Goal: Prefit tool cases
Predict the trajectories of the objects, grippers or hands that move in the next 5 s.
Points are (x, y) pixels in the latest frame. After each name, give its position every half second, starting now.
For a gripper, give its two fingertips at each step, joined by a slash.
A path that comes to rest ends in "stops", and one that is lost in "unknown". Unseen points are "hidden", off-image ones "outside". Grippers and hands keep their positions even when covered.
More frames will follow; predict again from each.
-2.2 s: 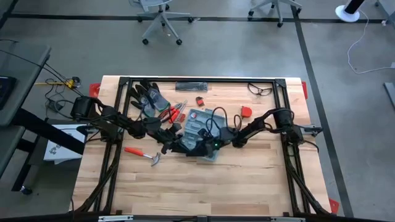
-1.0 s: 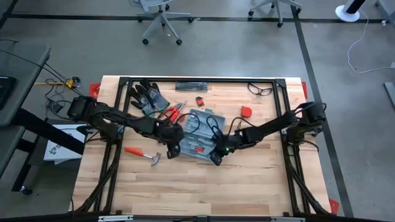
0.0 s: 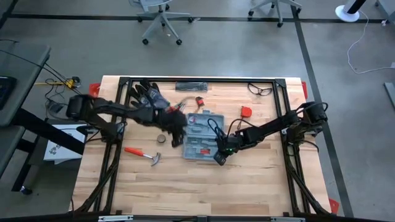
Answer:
short red screwdriver handle: hidden (182, 118) (181, 121) (178, 135) hidden hidden hidden hidden hidden hidden (182, 148)
robot's left gripper: (186, 133)/(186, 133) (182, 114)/(182, 114) (181, 120)/(181, 120) (173, 146)/(173, 146) (168, 151)/(168, 151) (169, 147)/(171, 150) (164, 149)/(171, 155) (164, 150)/(169, 156) (165, 152)/(166, 154) (167, 152)/(167, 153) (181, 148)/(181, 149)

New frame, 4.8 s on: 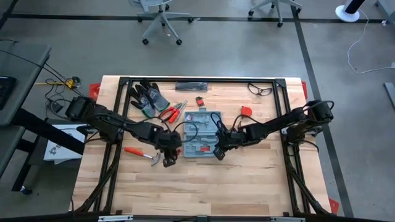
short red screwdriver handle: (178, 150) (189, 144) hidden hidden hidden hidden (186, 142) stops
robot's left gripper: (176, 152)/(177, 154) (189, 144)/(189, 146) (189, 149)/(189, 150) (188, 145)/(188, 147) (186, 141)/(185, 145) (182, 137)/(182, 141) (174, 133)/(174, 133) (170, 140)/(170, 140) (168, 140)/(168, 140) (171, 143)/(171, 143) (177, 148)/(177, 148)
robot's right gripper: (216, 146)/(216, 146) (212, 143)/(212, 143) (211, 142)/(211, 142) (211, 143)/(211, 143) (211, 143)/(211, 143) (211, 143)/(211, 143) (207, 143)/(207, 143) (205, 143)/(205, 143) (203, 141)/(203, 141) stops

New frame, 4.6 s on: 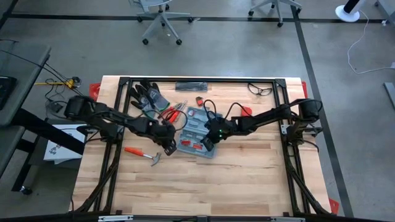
gray plastic tool case: (200, 133) (202, 133) (203, 133) (205, 133) (205, 134) (204, 135) (204, 137) stops
short red screwdriver handle: (186, 142) (188, 145) (191, 147) (193, 148) (193, 148) (193, 150) (193, 152) (193, 154) stops
hex key set in red holder: (197, 147) (201, 147) (204, 148) (207, 148) (208, 148) (207, 150) (208, 152) (209, 153) (209, 154) hidden hidden
robot's left gripper: (172, 144)/(172, 144) (179, 149)/(179, 149) (185, 152)/(185, 152) stops
robot's right gripper: (201, 142)/(201, 142) (202, 143)/(202, 143) (202, 142)/(202, 142) (199, 142)/(199, 142) (199, 144)/(199, 144) (198, 146)/(198, 146) (199, 149)/(199, 149) (199, 151)/(199, 151) (199, 152)/(199, 152) stops

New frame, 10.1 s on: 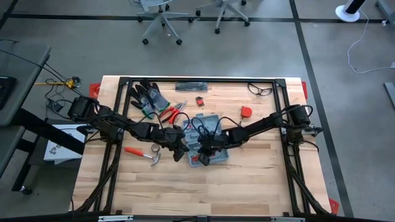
robot's left gripper: (189, 150)/(189, 150) (190, 159)/(190, 159) (198, 163)/(198, 163) (196, 160)/(196, 160) (196, 163)/(196, 163) (197, 161)/(197, 161) (194, 160)/(194, 160) (194, 159)/(194, 159) (192, 157)/(192, 157) stops
robot's right gripper: (198, 152)/(198, 152) (201, 160)/(201, 160) (202, 159)/(202, 159) (199, 156)/(199, 156) (198, 152)/(198, 152) (199, 150)/(199, 150) (198, 152)/(198, 152) (198, 151)/(198, 151) (199, 156)/(199, 156) stops

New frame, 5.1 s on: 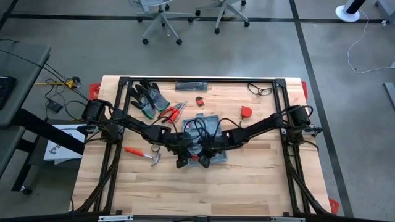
gray plastic tool case: (204, 140) (204, 140) (204, 140) (204, 140) (204, 140) (202, 139) (201, 139) (201, 139) (200, 138) (195, 137) (194, 137)

